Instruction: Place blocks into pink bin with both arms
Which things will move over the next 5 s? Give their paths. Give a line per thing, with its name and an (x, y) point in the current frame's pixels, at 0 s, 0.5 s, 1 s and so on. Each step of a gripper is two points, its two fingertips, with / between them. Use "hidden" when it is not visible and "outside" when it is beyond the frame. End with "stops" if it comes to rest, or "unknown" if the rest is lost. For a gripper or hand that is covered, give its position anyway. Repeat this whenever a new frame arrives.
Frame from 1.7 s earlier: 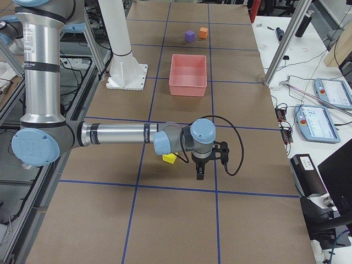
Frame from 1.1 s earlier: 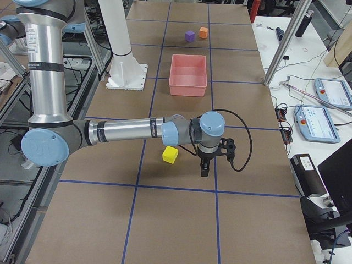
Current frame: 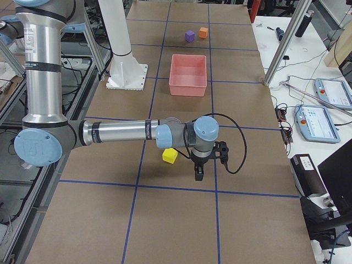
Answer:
yellow block: (170, 155) (170, 155) (170, 155) (170, 155) (170, 155) (170, 155) (170, 155) (178, 138) (189, 111) (191, 90) (186, 74)
robot's left gripper: outside/(199, 0) outside/(199, 1) outside/(198, 1) outside/(199, 1) outside/(199, 3) outside/(199, 3) outside/(199, 4) (200, 9)/(199, 12) (197, 17)/(194, 20) (195, 21)/(190, 24) (194, 24)/(188, 26)
robot's right gripper: (196, 159)/(197, 177) (189, 155)/(191, 173) (184, 149)/(184, 166) (178, 146)/(175, 161) (174, 145)/(170, 160) (172, 147)/(168, 160) (171, 149)/(168, 159) (181, 140)/(179, 149) (196, 111)/(194, 120) (192, 78)/(189, 86) (187, 67)/(184, 74)

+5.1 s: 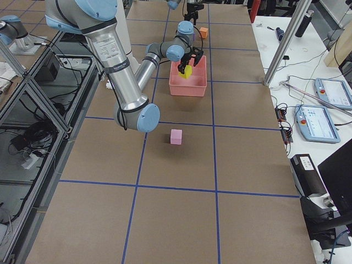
yellow block: (185, 71) (184, 79) (183, 84) (183, 84) (183, 84) hidden hidden (183, 84) stops
purple block: (190, 36) (190, 36) (190, 36) (190, 36) (190, 36) (191, 34) (188, 43) (184, 53) (181, 66) (178, 76) (178, 76)
robot's left gripper: (194, 25)/(187, 27) (194, 28)/(187, 31) (193, 31)/(185, 34) (193, 33)/(186, 36) (191, 34)/(187, 35) (192, 32)/(189, 33) (188, 44)/(187, 44) (183, 56)/(182, 58) (183, 58)/(181, 61) (182, 59)/(179, 63) (182, 59)/(179, 63)
robot's right gripper: (186, 67)/(183, 73) (184, 69)/(180, 76) (185, 69)/(179, 78) (189, 75)/(184, 85) (192, 92)/(188, 103) (187, 117)/(186, 129) (179, 139)/(179, 153) (183, 129)/(182, 144) (180, 124)/(180, 138) stops

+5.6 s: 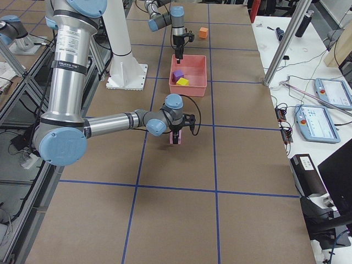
pink block: (175, 137) (183, 121) (190, 104) (192, 87) (190, 73) (191, 69) (192, 71) (194, 75) (196, 77) hidden hidden
robot's left gripper: (181, 60)/(178, 64) (184, 54)/(181, 58) (189, 40)/(185, 44) (201, 27)/(196, 32) (209, 21)/(204, 25) (209, 21)/(204, 25) (207, 22)/(203, 27) (206, 25)/(203, 30) (204, 28)/(201, 33) (204, 29)/(201, 34) (205, 31)/(204, 33)
robot's right gripper: (177, 131)/(176, 143) (177, 130)/(177, 138) (189, 110)/(189, 118) (194, 81)/(192, 89) (192, 68)/(190, 75) (192, 66)/(190, 72) (193, 67)/(191, 73) (195, 65)/(192, 74) (196, 66)/(193, 76) (197, 71)/(195, 81) (199, 89)/(197, 101)

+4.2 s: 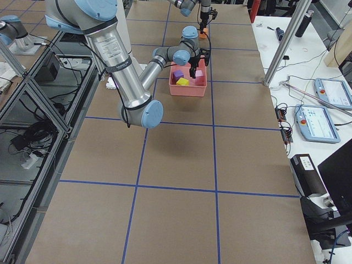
orange block: (203, 33) (204, 33) (203, 38) (198, 53) (194, 68) (193, 71) stops
robot's left gripper: (204, 29)/(201, 33) (205, 31)/(203, 34) (201, 34)/(201, 36) (189, 49)/(189, 50) (191, 48)/(191, 50) (194, 32)/(192, 35) (194, 8)/(191, 13) outside/(192, 3) stops
robot's right gripper: (197, 68)/(194, 78) (198, 77)/(196, 88) (199, 102)/(199, 114) (198, 114)/(199, 127) (198, 117)/(199, 130) (196, 127)/(197, 142) (188, 140)/(188, 157) (182, 147)/(183, 165) (182, 152)/(183, 171) stops

